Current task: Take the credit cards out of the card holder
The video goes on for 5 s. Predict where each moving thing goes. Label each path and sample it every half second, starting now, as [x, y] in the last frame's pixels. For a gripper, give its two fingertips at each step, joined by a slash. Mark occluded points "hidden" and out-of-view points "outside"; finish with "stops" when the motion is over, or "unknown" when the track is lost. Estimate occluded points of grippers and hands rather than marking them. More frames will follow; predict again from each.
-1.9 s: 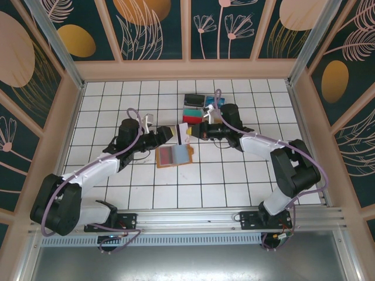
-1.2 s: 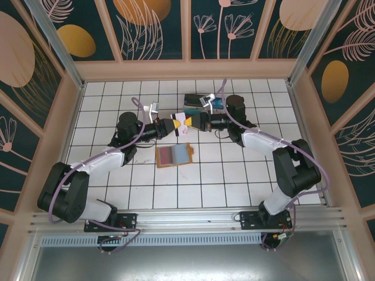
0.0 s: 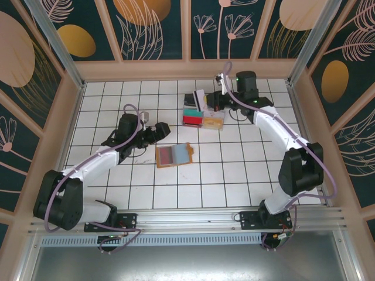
white card with black stripe: [201, 100] [206, 105] [211, 109] [213, 112] [213, 113] [213, 114] [213, 114] [214, 114] [214, 114] hidden [214, 114]
robot's left gripper: [156, 137]/[169, 129] [147, 141]/[163, 134] [148, 145]/[164, 138] [149, 148]/[164, 142] [149, 149]/[165, 142] [150, 150]/[165, 144] [150, 151]/[165, 144] [150, 152]/[165, 145] [145, 151]/[160, 143] [138, 154]/[153, 144] [132, 154]/[147, 144]
robot's right gripper: [204, 99]/[205, 99] [216, 101]/[216, 101] [216, 111]/[216, 111] [215, 111]/[215, 110] [213, 113]/[213, 112] [214, 114]/[214, 114] [212, 113]/[212, 111] [211, 112]/[212, 109] [205, 99]/[210, 93] [174, 124]/[181, 120] [163, 146]/[172, 143]

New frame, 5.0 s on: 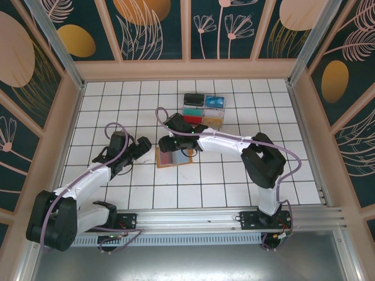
red credit card: [166, 156] [166, 155] [166, 155] [166, 155] [166, 155] [166, 153] [165, 152] [166, 152] [171, 152] stops
robot's left gripper: [132, 155]/[147, 144] [137, 155]/[150, 145] [150, 156]/[156, 151] [158, 153]/[162, 151] [159, 157]/[163, 154] [162, 155]/[165, 154] [162, 152]/[163, 152] [162, 153]/[167, 150] [171, 147]/[175, 143] [163, 147]/[168, 143] [164, 155]/[168, 152]
robot's right gripper: [163, 146]/[172, 143] [171, 155]/[180, 153] [173, 154]/[179, 152] [173, 154]/[179, 152] [173, 154]/[179, 152] [173, 153]/[179, 152] [173, 151]/[180, 151] [176, 136]/[184, 136] [181, 134]/[189, 135] [175, 141]/[180, 141] [177, 152]/[181, 152]

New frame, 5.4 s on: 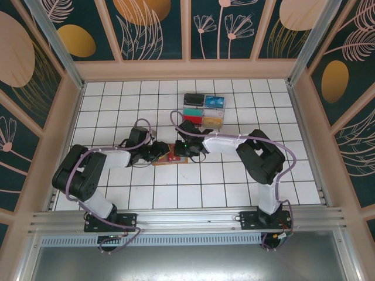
red credit card: [174, 153] [173, 152] [167, 150] [162, 142] [165, 129] [167, 126] [169, 123] [179, 114] [195, 92] [197, 99] [194, 111]
robot's left gripper: [167, 153]/[170, 150] [169, 153]/[171, 151] [166, 151]/[166, 151] [155, 144]/[155, 144] [162, 129]/[162, 129] [164, 124]/[164, 124] [163, 126]/[164, 124] [145, 139]/[158, 128] [136, 144]/[150, 133] [135, 146]/[150, 134] [139, 147]/[152, 135]
robot's right gripper: [177, 153]/[181, 153] [177, 153]/[181, 153] [177, 152]/[181, 153] [174, 141]/[181, 142] [171, 122]/[177, 125] [172, 119]/[174, 122] [173, 121]/[173, 121] [180, 113]/[180, 113] [200, 89]/[200, 89] [198, 98]/[198, 97] [192, 112]/[192, 111]

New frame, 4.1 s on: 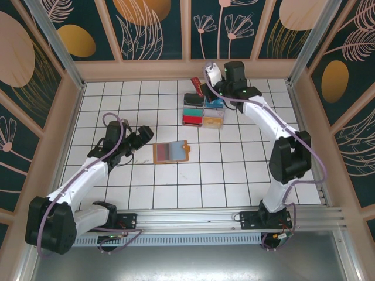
red credit card: [198, 87] [197, 101] [193, 114] [193, 118] [192, 119] [192, 119] [192, 119] hidden [192, 119] stops
robot's left gripper: [136, 144]/[150, 133] [136, 147]/[150, 135] [139, 147]/[153, 135] [141, 147]/[154, 136] [141, 147]/[155, 136] [142, 147]/[155, 136] [141, 147]/[154, 136] [139, 152]/[152, 141] [135, 153]/[149, 141] [141, 153]/[151, 145] [155, 151]/[158, 148]
robot's right gripper: [200, 87]/[201, 87] [199, 100]/[199, 100] [192, 112]/[192, 112] [193, 115]/[193, 115] [194, 117]/[194, 116] [194, 118]/[195, 115] [192, 107]/[195, 103] [173, 130]/[180, 129] [163, 149]/[174, 147] [169, 150]/[177, 148] [171, 150]/[177, 148]

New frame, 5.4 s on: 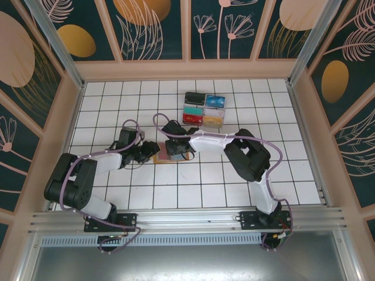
orange card holder: [171, 152] [172, 152] [164, 151] [161, 150] stops
red credit card: [163, 152] [164, 150] [156, 149] [158, 148] [163, 149] [163, 149] [164, 149] [164, 149] [165, 149] [163, 147] [158, 141]
robot's left gripper: [156, 153]/[160, 150] [160, 152]/[162, 150] [155, 148]/[155, 148] [155, 147]/[160, 144] [158, 144]/[164, 139] [152, 147]/[157, 143] [156, 150]/[159, 147] [156, 152]/[159, 148] [159, 150]/[161, 147] [161, 149]/[161, 149] [156, 150]/[157, 150]
robot's right gripper: [171, 149]/[178, 148] [172, 149]/[177, 148] [167, 138]/[176, 137] [170, 132]/[178, 132] [171, 133]/[179, 133] [166, 141]/[172, 141] [165, 146]/[170, 146] [166, 148]/[171, 148] stops

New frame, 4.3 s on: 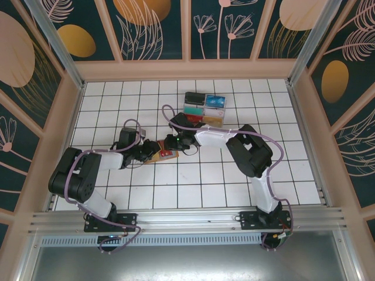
red credit card: [165, 149] [160, 143] [155, 138] [154, 130] [157, 123] [159, 120] [166, 115] [179, 109] [187, 105] [189, 110] [192, 117]
robot's left gripper: [159, 150]/[161, 148] [159, 149]/[160, 149] [151, 145]/[151, 145] [149, 131]/[149, 131] [153, 127]/[153, 126] [153, 124]/[153, 123] [155, 124]/[155, 124] [150, 133]/[155, 123] [139, 145]/[150, 133] [139, 147]/[151, 135] [140, 149]/[152, 137]
robot's right gripper: [167, 148]/[172, 148] [168, 148]/[172, 148] [168, 147]/[172, 147] [170, 122]/[177, 124] [167, 116]/[171, 120] [167, 114]/[168, 119] [162, 114]/[162, 117] [170, 115]/[170, 115] [187, 104]/[188, 104] [187, 111]/[187, 110] [190, 115]/[190, 115]

